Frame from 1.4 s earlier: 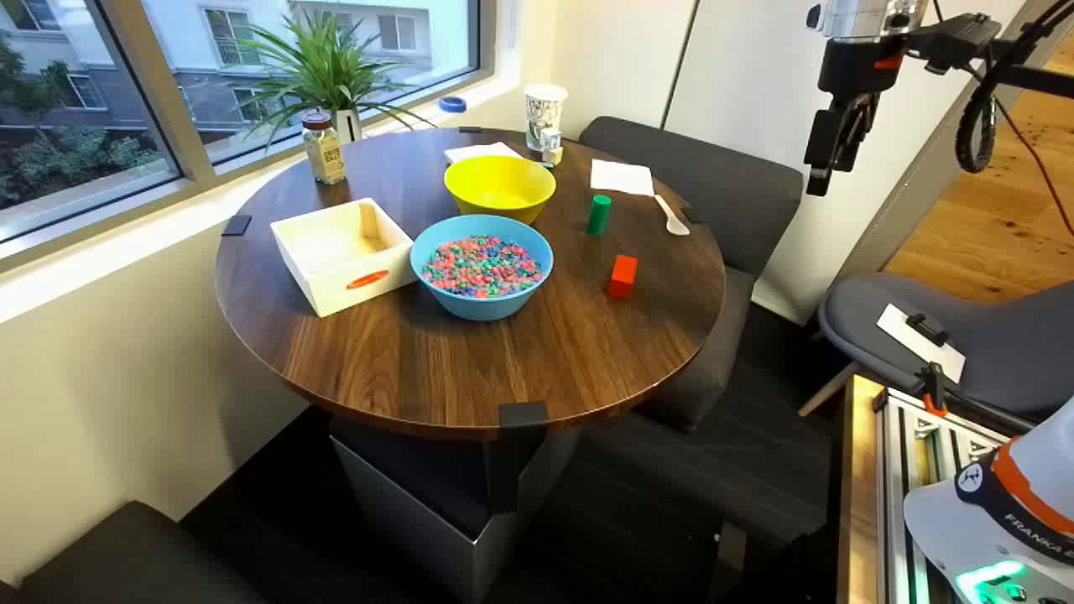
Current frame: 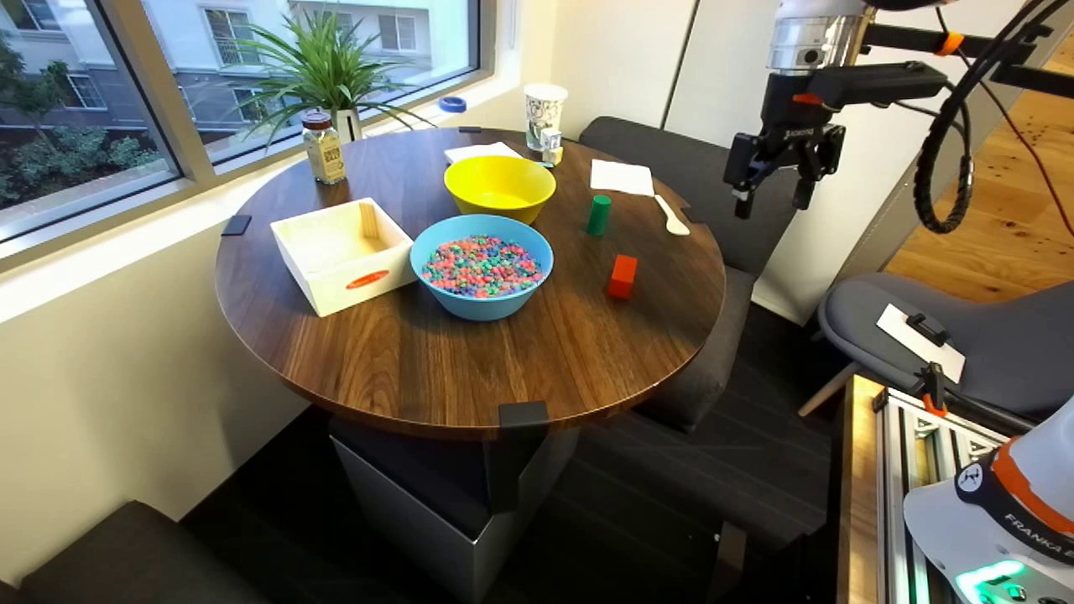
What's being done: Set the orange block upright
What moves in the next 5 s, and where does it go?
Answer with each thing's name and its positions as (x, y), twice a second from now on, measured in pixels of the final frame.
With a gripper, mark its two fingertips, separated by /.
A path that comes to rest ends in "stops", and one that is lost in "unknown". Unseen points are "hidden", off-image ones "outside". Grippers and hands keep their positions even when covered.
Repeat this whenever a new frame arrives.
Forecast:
orange block: (623, 277) (623, 277) (623, 277) (623, 277) (623, 277) (623, 277) (623, 277) (622, 277) (619, 275) (629, 262) (636, 249)
gripper: (800, 206)/(747, 217) (742, 232)/(687, 233) (736, 235)/(681, 236) (716, 240)/(660, 232) (693, 257)/(637, 241) (667, 262)/(612, 243) (654, 274)/(600, 257) (634, 276)/(608, 268) (629, 275)/(609, 269) (632, 254)/(611, 250) (648, 237)/(626, 237)

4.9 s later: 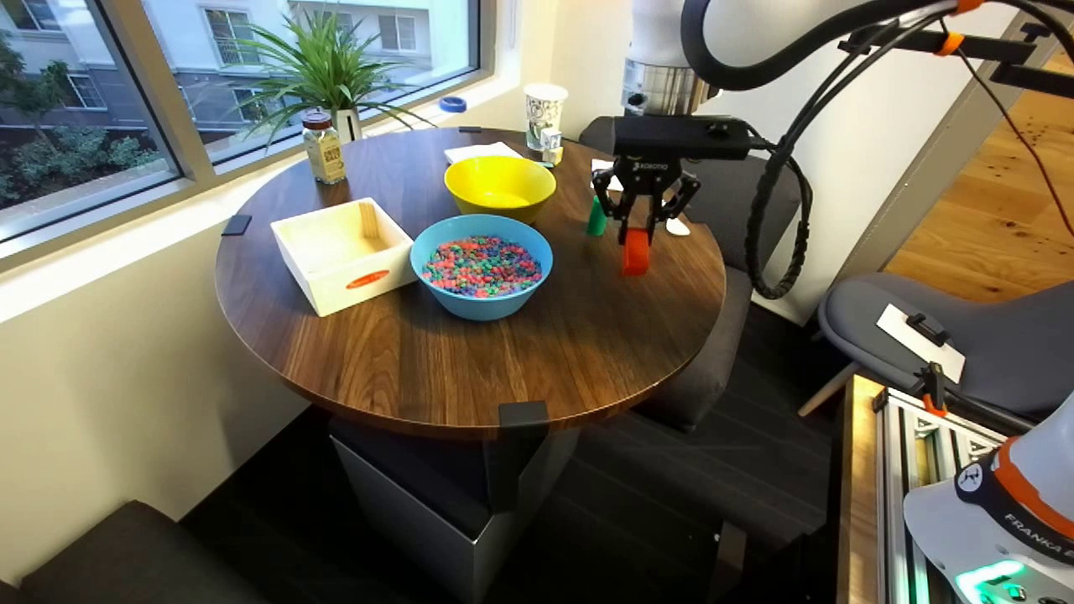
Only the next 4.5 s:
gripper: (646, 242)/(624, 241) (648, 231)/(627, 232) (643, 217)/(621, 217) (644, 220)/(623, 220) (643, 221)/(622, 220) (642, 225)/(621, 225) (638, 226)/(617, 226) (646, 228)/(606, 229) (660, 207)/(600, 204) (685, 176)/(621, 168)

